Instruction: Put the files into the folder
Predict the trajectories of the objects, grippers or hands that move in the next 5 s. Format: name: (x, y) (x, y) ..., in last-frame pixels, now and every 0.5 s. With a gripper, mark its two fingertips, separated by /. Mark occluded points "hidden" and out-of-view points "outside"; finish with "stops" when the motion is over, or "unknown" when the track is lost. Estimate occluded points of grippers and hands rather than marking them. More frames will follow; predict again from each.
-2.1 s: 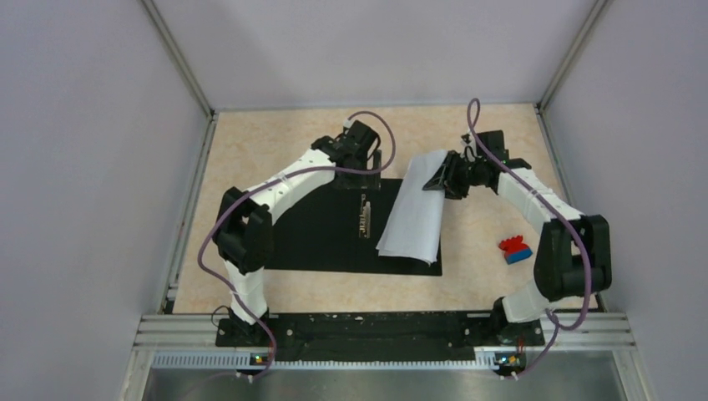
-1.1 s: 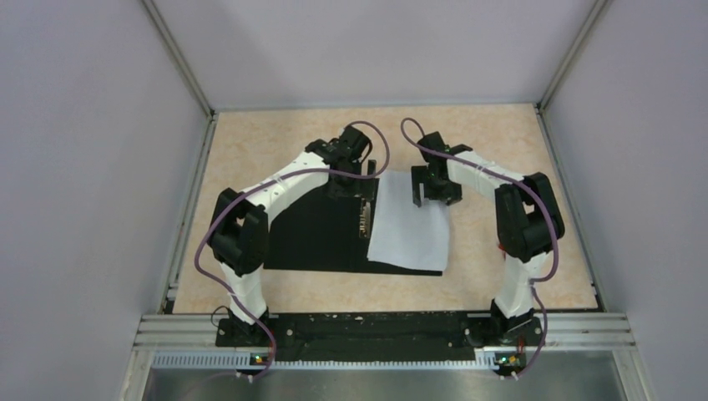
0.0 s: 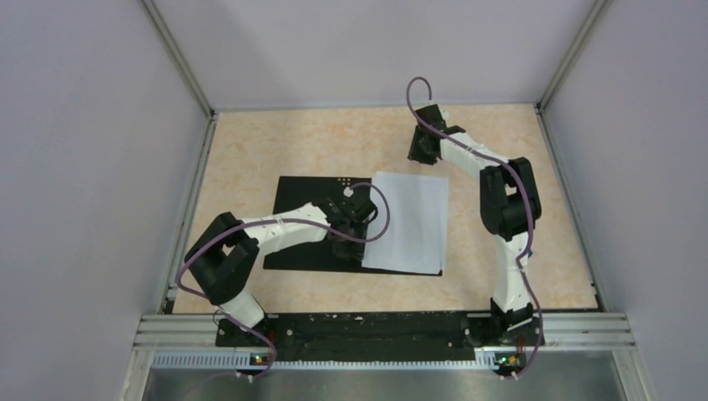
stack of white paper sheets: (407, 223) (407, 223) (407, 224) (409, 231) (409, 233) (409, 233) (409, 233) (409, 233) (407, 234) (403, 238) (403, 238)
robot's right gripper: (412, 159)/(420, 161) (401, 167)/(409, 168) (396, 173)/(403, 173) (396, 181)/(403, 181) (434, 174)/(460, 184) (432, 185)/(455, 197) (419, 180)/(442, 190) (425, 177)/(450, 188) (426, 176)/(451, 187) (412, 178)/(437, 188) (431, 217)/(458, 230)

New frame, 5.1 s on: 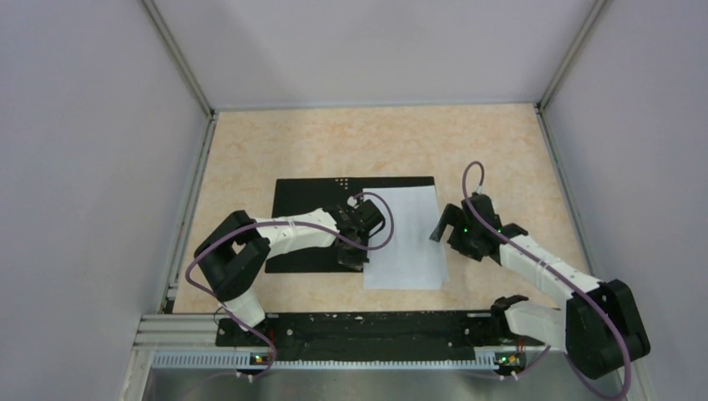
robot's left gripper: (359, 268)/(359, 268) (359, 268)/(359, 268) (362, 265)/(364, 265) (347, 273)/(361, 275) (356, 282)/(374, 284) (363, 281)/(381, 282) (354, 276)/(373, 279) (363, 278)/(381, 281) (367, 279)/(384, 281) (357, 277)/(376, 281) (374, 293)/(390, 303)
robot's right gripper: (432, 236)/(459, 249) (416, 246)/(443, 258) (417, 250)/(444, 263) (418, 248)/(445, 261) (418, 258)/(444, 270) (419, 258)/(446, 270) (420, 254)/(448, 266) (416, 258)/(444, 269) (416, 258)/(443, 269) (424, 244)/(451, 257) (431, 203)/(454, 219)

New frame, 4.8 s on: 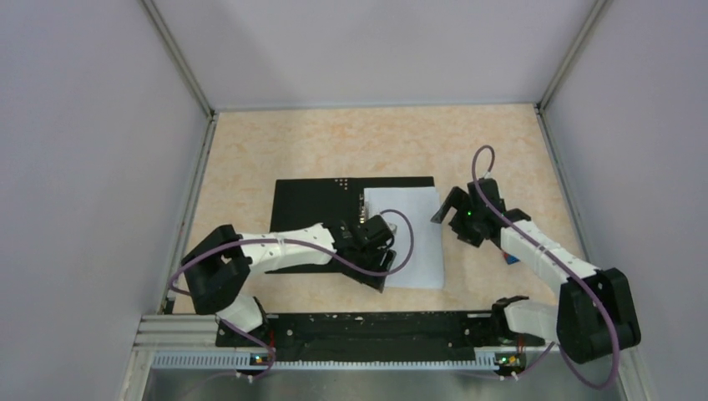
stack of white paper sheets: (403, 237) (403, 237) (403, 237) (402, 236) (402, 236) (402, 235) (404, 232) (404, 228) (402, 222) stops
robot's left gripper: (363, 282)/(382, 290) (376, 299)/(391, 310) (376, 299)/(392, 310) (379, 298)/(395, 308) (396, 298)/(412, 307) (400, 291)/(417, 299) (400, 279)/(416, 286) (399, 275)/(415, 282) (397, 269)/(413, 276) (394, 267)/(411, 274) (343, 205)/(361, 204)
robot's right gripper: (434, 219)/(458, 235) (425, 191)/(447, 206) (416, 182)/(438, 196) (413, 181)/(436, 195) (423, 180)/(446, 195) (425, 184)/(448, 199) (426, 182)/(449, 197) (426, 182)/(449, 197) (424, 182)/(448, 197) (423, 188)/(446, 202) (417, 182)/(442, 194)

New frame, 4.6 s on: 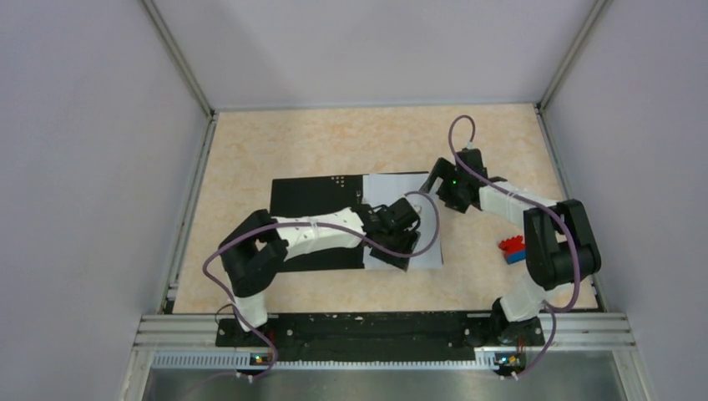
robot's left gripper: (389, 261)/(406, 268) (331, 196)/(347, 193) (335, 198)/(336, 198) (337, 200)/(337, 200) (338, 200)/(338, 200) (339, 200)/(339, 200) (338, 203)/(339, 202) (342, 234)/(343, 234) (361, 249)/(361, 249) (359, 251)/(359, 251) (353, 250)/(353, 250)
robot's right gripper: (421, 190)/(445, 203) (416, 179)/(440, 191) (405, 176)/(429, 186) (406, 176)/(431, 187) (404, 170)/(429, 180) (399, 171)/(424, 180) (421, 203)/(447, 215) (424, 250)/(448, 262) (424, 257)/(441, 266) (421, 256)/(435, 262) (422, 249)/(444, 257)

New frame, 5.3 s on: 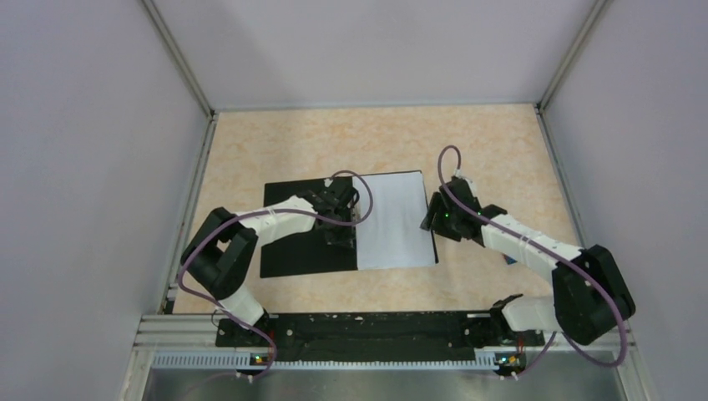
robot's right gripper: (423, 225)/(440, 231) (416, 186)/(429, 191) (410, 173)/(424, 178) (406, 173)/(420, 176) (408, 173)/(425, 176) (408, 219)/(424, 221) (399, 274)/(399, 274) (391, 276)/(391, 276) (387, 270)/(387, 270) stops

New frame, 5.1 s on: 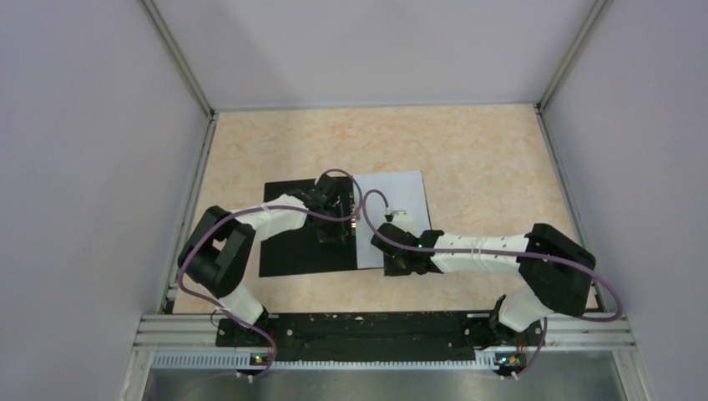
robot's left gripper: (344, 242)/(344, 242) (344, 221)/(344, 221) (340, 198)/(340, 198) (345, 195)/(345, 195) (348, 195)/(349, 195) (346, 192)/(349, 190) (350, 192)/(353, 190) (353, 193)/(357, 190) (352, 197)/(356, 194) (356, 205)/(360, 203) (362, 210)/(366, 208)
robot's right gripper: (386, 268)/(391, 267) (402, 213)/(411, 214) (409, 189)/(417, 191) (379, 190)/(387, 191) (383, 188)/(392, 189) (376, 195)/(385, 196) (378, 205)/(383, 206) stops

